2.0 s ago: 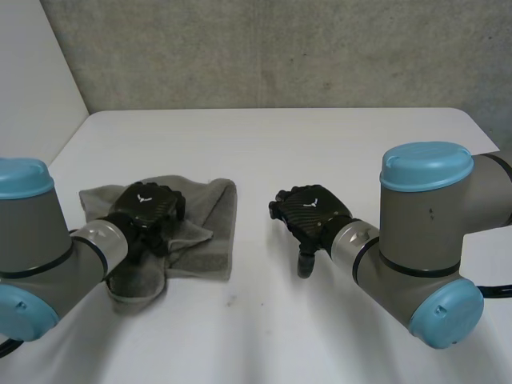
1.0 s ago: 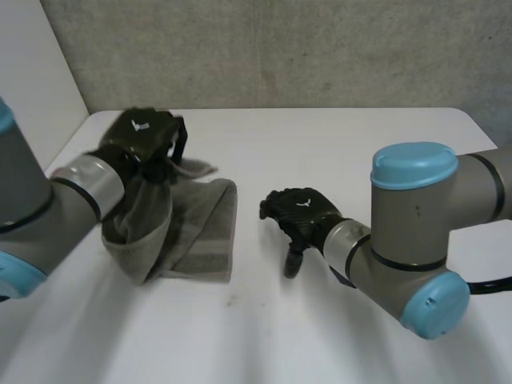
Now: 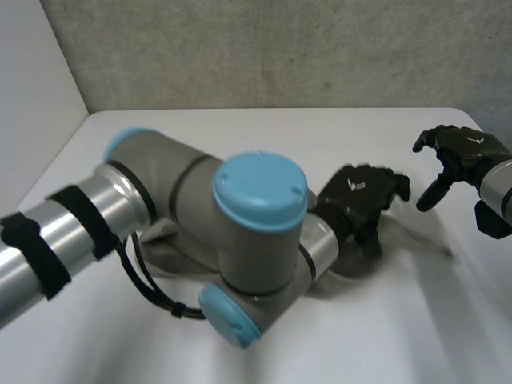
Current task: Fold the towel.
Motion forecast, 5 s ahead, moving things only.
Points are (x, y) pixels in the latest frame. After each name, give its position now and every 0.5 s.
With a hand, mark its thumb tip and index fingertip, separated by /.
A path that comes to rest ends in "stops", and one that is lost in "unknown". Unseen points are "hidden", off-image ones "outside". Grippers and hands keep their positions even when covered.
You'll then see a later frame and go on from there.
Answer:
grey towel: (276, 236) (285, 246) (285, 246) (285, 246) (284, 245) (279, 244) (266, 227) (254, 150) (248, 114) (266, 205) (276, 217)
left hand: (373, 255)/(406, 198) (242, 178)/(266, 92) (201, 215)/(224, 171) (204, 215)/(218, 196) (198, 207)/(209, 195) (180, 211)/(192, 200) (161, 193)/(172, 179) (145, 100)/(157, 85) (138, 66)/(150, 51) (156, 203)/(165, 188) (154, 205)/(166, 188)
right hand: (422, 209)/(415, 150) (404, 226)/(386, 164) (387, 310)/(354, 241) (384, 335)/(355, 265) (381, 335)/(356, 275) (376, 323)/(358, 283) (368, 298)/(354, 264) (366, 179)/(350, 142) (362, 118)/(344, 83) (364, 234)/(339, 201) (375, 272)/(349, 215)

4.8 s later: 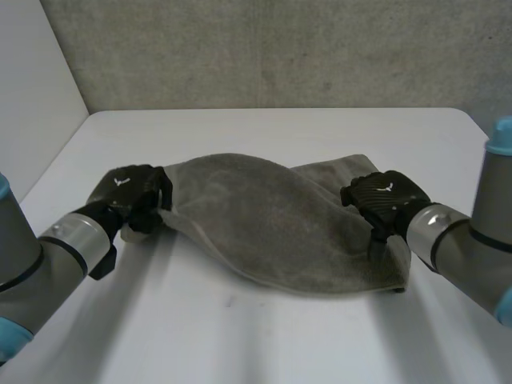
grey towel: (276, 222) (276, 209) (274, 202) (272, 202) (265, 171) (252, 119) (240, 68) (256, 194) (261, 201) (265, 209) (270, 216)
left hand: (154, 226)/(166, 209) (154, 173)/(165, 157) (146, 159)/(154, 144) (133, 180)/(141, 166) (122, 155)/(132, 142) (113, 99)/(124, 83) (104, 42)/(117, 24) (134, 243)/(149, 229) (131, 250)/(146, 233) (128, 256)/(143, 238) (126, 262)/(141, 242)
right hand: (375, 258)/(345, 204) (374, 292)/(355, 233) (393, 280)/(388, 232) (419, 234)/(417, 207) (423, 176)/(417, 155) (416, 111)/(407, 89) (410, 46)/(398, 22) (405, 226)/(382, 200) (414, 239)/(391, 212) (423, 253)/(399, 223) (433, 266)/(408, 235)

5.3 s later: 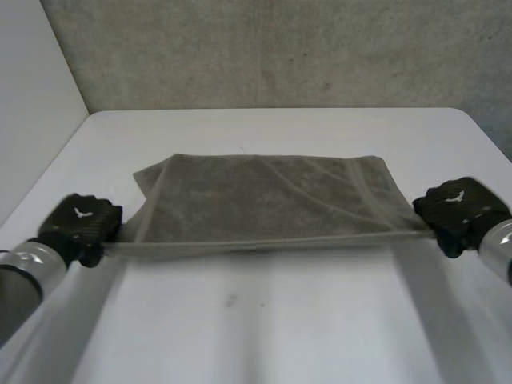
grey towel: (268, 203) (280, 244) (289, 244) (289, 230) (288, 233) (298, 234) (325, 238) (337, 241) (292, 239) (279, 238) (263, 232)
left hand: (95, 261)/(112, 241) (74, 270)/(93, 252) (126, 226)/(142, 210) (146, 196)/(163, 165) (148, 217)/(172, 154) (143, 242)/(166, 168) (143, 244)/(165, 169) (143, 245)/(163, 168) (145, 240)/(165, 163) (167, 235)/(189, 156) (170, 227)/(189, 145)
right hand: (451, 254)/(424, 221) (509, 251)/(482, 224) (457, 228)/(428, 201) (425, 195)/(403, 160) (433, 224)/(407, 167) (458, 252)/(434, 195) (486, 221)/(469, 179) (468, 206)/(452, 176) (261, 254)/(234, 223) (319, 274)/(287, 230) (291, 265)/(258, 222)

